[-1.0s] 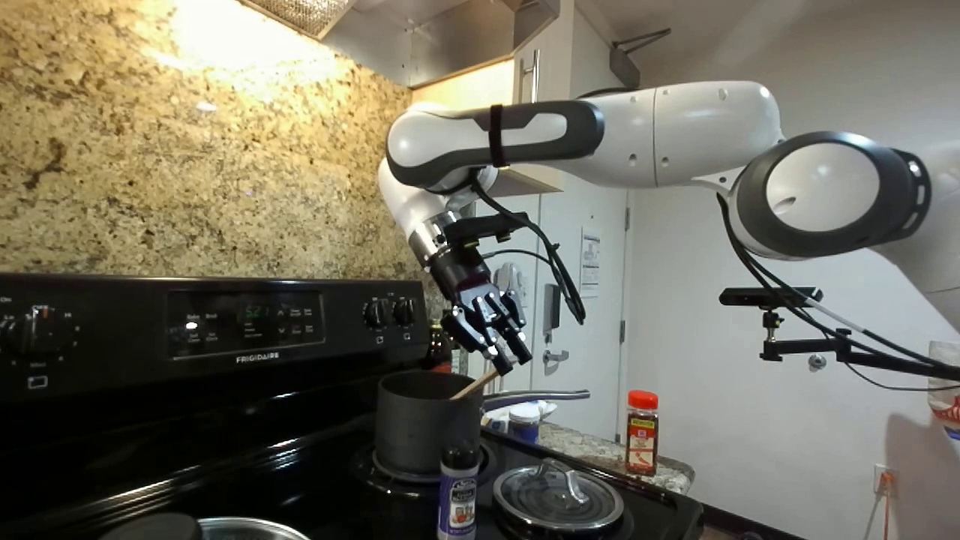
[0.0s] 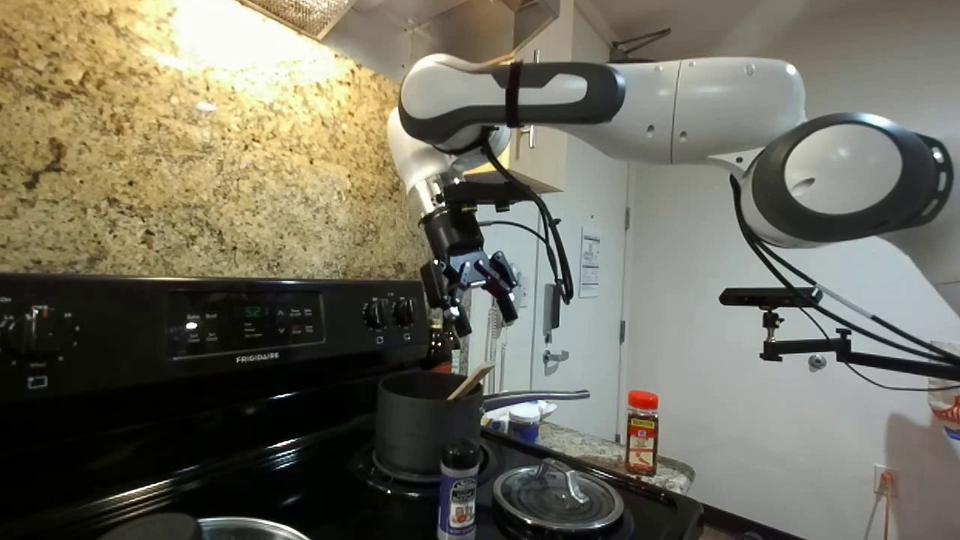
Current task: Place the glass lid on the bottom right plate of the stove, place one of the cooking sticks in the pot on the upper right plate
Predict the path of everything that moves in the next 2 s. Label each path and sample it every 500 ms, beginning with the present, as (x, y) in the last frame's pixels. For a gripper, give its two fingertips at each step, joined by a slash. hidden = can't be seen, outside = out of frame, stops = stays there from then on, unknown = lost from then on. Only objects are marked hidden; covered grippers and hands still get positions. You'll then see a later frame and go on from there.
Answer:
gripper: (513, 321)/(469, 335) (491, 298)/(443, 304) (547, 308)/(502, 316) (595, 328)/(553, 337) (626, 369)/(587, 382)

